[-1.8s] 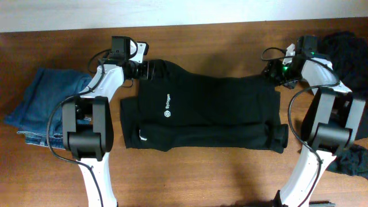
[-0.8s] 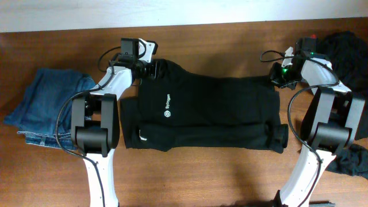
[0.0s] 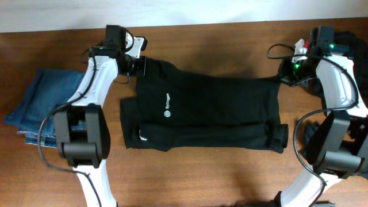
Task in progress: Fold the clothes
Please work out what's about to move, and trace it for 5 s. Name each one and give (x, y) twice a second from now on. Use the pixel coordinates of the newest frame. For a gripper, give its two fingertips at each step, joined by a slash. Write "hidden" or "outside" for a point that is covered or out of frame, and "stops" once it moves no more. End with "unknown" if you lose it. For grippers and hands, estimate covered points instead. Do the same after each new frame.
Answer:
black t-shirt: (201, 109) (202, 115) (202, 121) (202, 122) (202, 122) (202, 122) (202, 122) (202, 121) (207, 119) (191, 119) (183, 121)
robot's left gripper: (147, 67)/(147, 67) (145, 94)/(145, 94) (136, 105)/(145, 104) (135, 101)/(146, 101) (169, 105)/(170, 105) (168, 101)/(169, 102) (166, 100)/(167, 100) (165, 100)/(166, 100) (144, 88)/(147, 89) (128, 82)/(132, 82) (106, 74)/(115, 75)
robot's right gripper: (276, 80)/(276, 80) (274, 102)/(274, 103) (274, 107)/(281, 110) (269, 103)/(286, 108) (273, 105)/(296, 116) (265, 120)/(284, 132) (263, 126)/(270, 133) (265, 129)/(265, 129) (288, 104)/(288, 104) (218, 98)/(219, 98) (154, 125)/(161, 122)

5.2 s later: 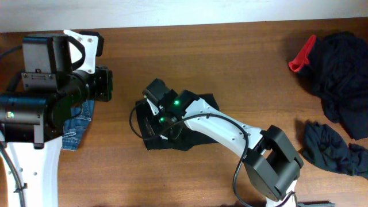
robot's left gripper: (105, 74)/(114, 75) (102, 73)/(112, 74) (103, 72)/(114, 73) (103, 74)/(114, 75) (132, 84)/(142, 86) (168, 99)/(170, 100) (148, 101)/(148, 101) (133, 109)/(133, 109) (160, 123)/(161, 123) (147, 137)/(148, 137) (146, 128)/(147, 128)
robot's right gripper: (148, 131)/(160, 125) (177, 101)/(192, 98) (178, 123)/(178, 123) (145, 101)/(145, 101) (186, 110)/(186, 110) (195, 125)/(195, 125) (198, 126)/(198, 126) (204, 123)/(204, 123) (218, 116)/(218, 116) (217, 116)/(218, 116) (215, 109)/(231, 114)

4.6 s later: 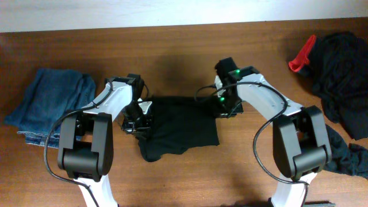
black t-shirt: (177, 125) (177, 125) (176, 125) (185, 125) (208, 124) (205, 124) (194, 126) (193, 125) (194, 125) (190, 125) (175, 126)
robot's left gripper: (146, 137)/(147, 137) (146, 123)/(148, 123) (156, 115)/(159, 115) (168, 115)/(172, 116) (170, 115)/(174, 115) (182, 111)/(186, 111) (177, 115)/(181, 114) (202, 121)/(206, 121) (192, 124)/(195, 123) (188, 120)/(192, 119) (150, 111)/(156, 108)
robot's right gripper: (215, 117)/(220, 116) (211, 111)/(227, 115) (198, 118)/(211, 124) (209, 125)/(209, 125) (242, 114)/(243, 114) (213, 121)/(214, 121) (211, 120)/(212, 120) (213, 112)/(213, 112) (215, 112)/(215, 112) (204, 118)/(205, 118) (190, 120)/(191, 119)

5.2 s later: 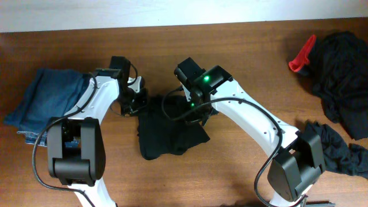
black t-shirt: (171, 126) (205, 123) (201, 125) (195, 125) (192, 126) (192, 126) (192, 125) (190, 128) stops
robot's left gripper: (146, 111)/(153, 109) (146, 111)/(154, 108) (162, 110)/(171, 108) (161, 113)/(170, 111) (161, 112)/(170, 111) (161, 112)/(170, 111) (160, 113)/(170, 111) (161, 112)/(170, 111) (160, 109)/(169, 108) (171, 88)/(172, 88) (174, 104)/(174, 104)
robot's right gripper: (192, 119)/(193, 119) (231, 112)/(231, 112) (211, 115)/(212, 114) (192, 116)/(198, 115) (177, 129)/(185, 128) (174, 135)/(183, 133) (198, 113)/(198, 113) (181, 139)/(181, 139) (180, 139)/(180, 139) (197, 130)/(197, 130) (194, 133)/(194, 133)

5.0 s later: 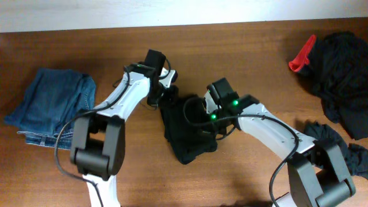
robot's left gripper: (174, 104)/(174, 104) (171, 108)/(171, 108) (154, 91)/(161, 91) (134, 75)/(145, 76) (108, 84)/(128, 84) (122, 107)/(148, 103) (153, 134)/(173, 126) (166, 140)/(183, 130) (166, 147)/(183, 133) (169, 141)/(187, 127) (172, 140)/(188, 126)
robot's right gripper: (194, 133)/(194, 133) (199, 151)/(199, 151) (190, 136)/(204, 135) (194, 130)/(216, 122) (196, 130)/(218, 124) (220, 118)/(243, 118) (221, 123)/(245, 122) stops

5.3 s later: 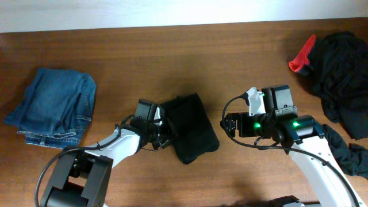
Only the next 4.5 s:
black t-shirt: (189, 128) (193, 124) (182, 113) (179, 118) (178, 119) (178, 119) (178, 119) (177, 119) (172, 118) (171, 121)
robot's left gripper: (177, 137)/(184, 131) (184, 128)/(185, 128) (179, 112)/(180, 111) (163, 122)/(176, 118) (150, 137)/(171, 126) (151, 129)/(168, 117) (155, 130)/(172, 117) (156, 130)/(173, 118) stops
robot's right gripper: (222, 124)/(245, 123) (222, 124)/(246, 123) (222, 124)/(246, 123) (222, 124)/(246, 123) (222, 124)/(246, 123) (221, 123)/(245, 121) (200, 119)/(216, 121) (184, 122)/(199, 123) (176, 121)/(184, 121) (177, 124)/(182, 124)

